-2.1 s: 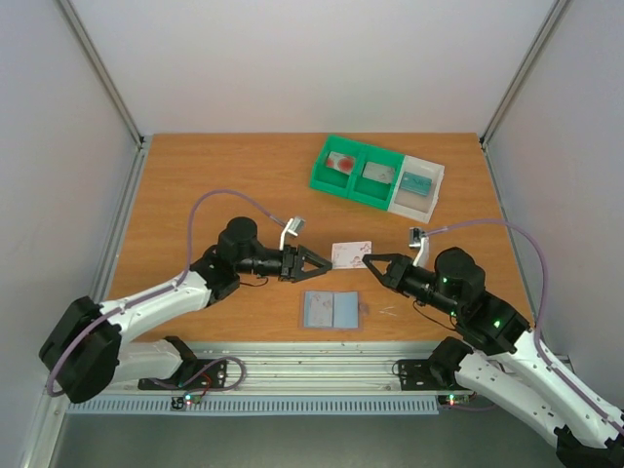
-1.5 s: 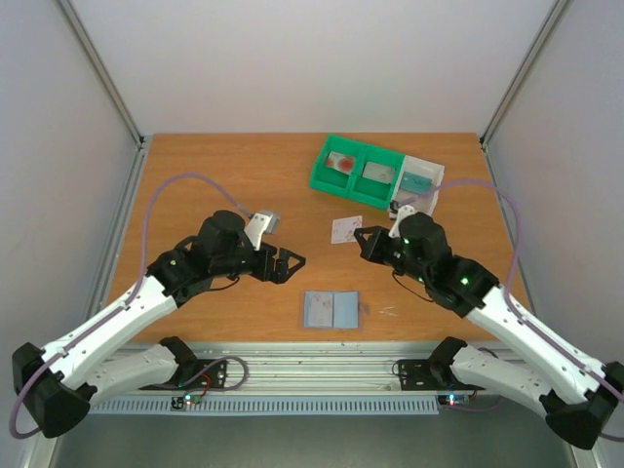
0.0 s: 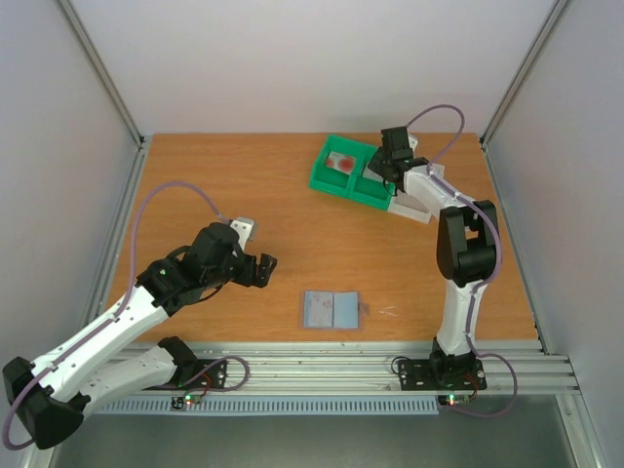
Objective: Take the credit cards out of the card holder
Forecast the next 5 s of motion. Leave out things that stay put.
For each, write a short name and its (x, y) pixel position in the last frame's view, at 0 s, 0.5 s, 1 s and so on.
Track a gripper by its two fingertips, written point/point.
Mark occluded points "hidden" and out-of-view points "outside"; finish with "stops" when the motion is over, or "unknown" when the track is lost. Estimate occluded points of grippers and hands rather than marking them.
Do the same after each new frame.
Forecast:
robot's left gripper: (240, 251)/(275, 262) (240, 251)/(276, 262) (240, 251)/(275, 262) (240, 251)/(275, 263) (240, 251)/(275, 263) (240, 256)/(276, 266) (245, 257)/(278, 266) (237, 251)/(270, 258) (256, 276)/(280, 279) (269, 290)/(288, 289) (277, 296)/(294, 294)
robot's right gripper: (384, 161)/(385, 161) (381, 164)/(382, 165) (384, 162)/(390, 165) (383, 155)/(385, 156) (380, 171)/(380, 171) (380, 169)/(380, 169) (373, 176)/(380, 179) (352, 225)/(362, 228) (339, 268)/(347, 271) (329, 292)/(337, 293) (325, 303)/(334, 304)

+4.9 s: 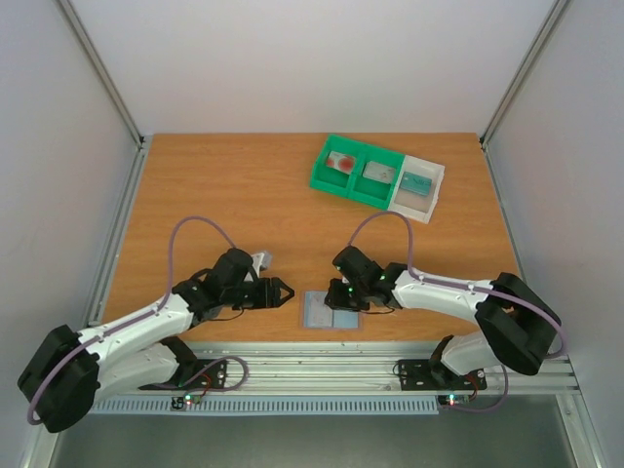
card holder with blue sleeves: (331, 309) (323, 312) (321, 312) stops
robot's left gripper: (276, 295)/(293, 293) (279, 297)/(294, 294) (287, 301)/(299, 298) (293, 300)/(304, 296) (296, 301)/(306, 298) (305, 300)/(305, 300) (311, 300)/(317, 298) (318, 303)/(325, 301) (319, 304)/(327, 301) (315, 302)/(323, 300) (310, 304)/(318, 302)
robot's right gripper: (325, 301)/(334, 302) (320, 308)/(323, 308) (322, 309)/(323, 309) (321, 309)/(321, 309) (320, 309)/(321, 309) (319, 309)/(319, 309) (317, 310)/(319, 310) (325, 309)/(329, 309) (346, 301)/(351, 301) (343, 304)/(349, 305) (335, 306)/(341, 307)

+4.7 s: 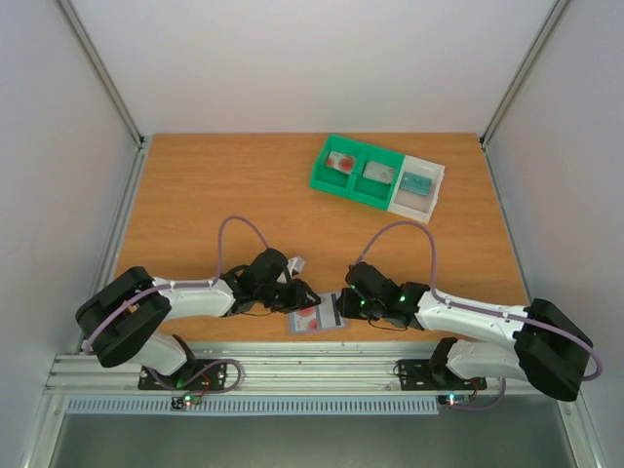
white floral card: (330, 310) (329, 311) (329, 311) (329, 311) (328, 311) (326, 311) (322, 310) (318, 309) (313, 300) (308, 289) (312, 290)
robot's left gripper: (312, 303)/(320, 301) (309, 305)/(317, 302) (309, 305)/(317, 303) (309, 305)/(317, 303) (312, 304)/(319, 302) (315, 303)/(318, 302) (316, 301)/(316, 301) (310, 301)/(310, 300) (301, 293)/(301, 293) (302, 282)/(302, 282) (307, 285)/(307, 285)
robot's right gripper: (337, 304)/(342, 304) (335, 307)/(342, 308) (333, 308)/(340, 308) (335, 312)/(343, 312) (333, 310)/(339, 310) (331, 310)/(337, 311) (331, 310)/(337, 311) (332, 310)/(337, 311) (335, 307)/(341, 308) (332, 291)/(339, 294) (329, 280)/(336, 285)

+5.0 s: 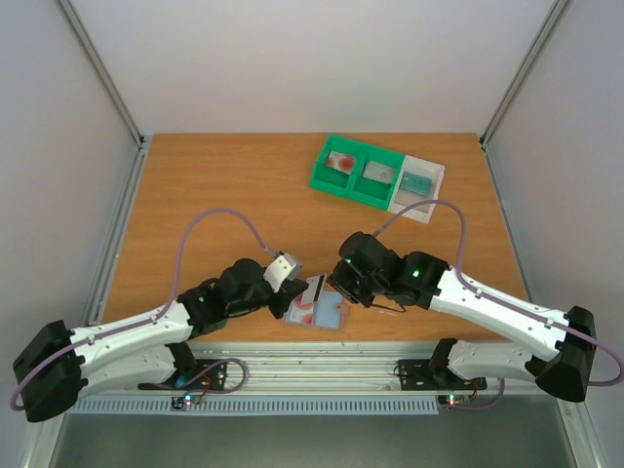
white floral card: (312, 291) (311, 291) (311, 292) (310, 293) (317, 291) (323, 283) (320, 270) (330, 246) (354, 213) (379, 179) (377, 172)
robot's left gripper: (307, 285)/(307, 285) (306, 286)/(306, 286) (306, 287)/(306, 287) (307, 289)/(307, 289) (300, 284)/(307, 294) (288, 269)/(312, 281) (287, 274)/(313, 279) (277, 272)/(305, 279) (271, 272)/(301, 282) (271, 277)/(301, 287) (272, 278)/(302, 289)
robot's right gripper: (329, 279)/(335, 285) (317, 273)/(323, 280) (319, 277)/(325, 285) (316, 276)/(321, 284) (317, 283)/(317, 284) (341, 281)/(342, 281) (327, 274)/(327, 274) (341, 235)/(341, 235) (370, 201)/(371, 201) (384, 175)/(385, 176) (385, 159)/(385, 159)

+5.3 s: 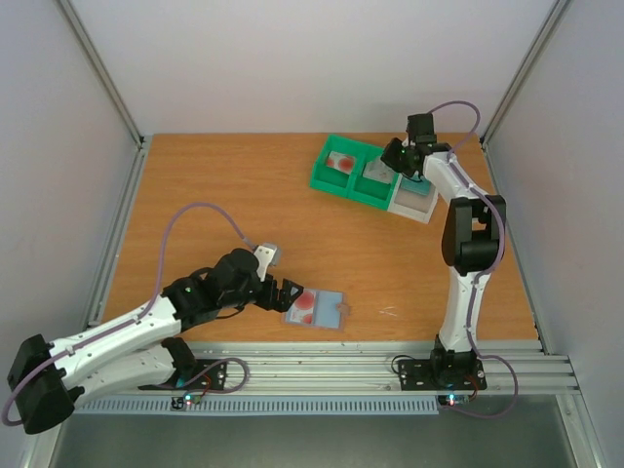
robot's left gripper: (272, 278)/(302, 290) (272, 278)/(302, 291) (268, 278)/(299, 289) (263, 286)/(293, 293) (266, 288)/(296, 295) (266, 291)/(294, 296) (271, 296)/(292, 299) (275, 300)/(295, 304) (287, 308)/(297, 309) (292, 300)/(296, 300) (294, 308)/(295, 308)
robot's right gripper: (387, 159)/(387, 160) (384, 162)/(385, 162) (386, 156)/(390, 158) (391, 161)/(393, 161) (381, 159)/(381, 159) (383, 169)/(383, 169) (378, 172)/(382, 175) (370, 204)/(375, 208) (341, 254)/(348, 256) (319, 290)/(325, 291) (314, 299)/(319, 300)

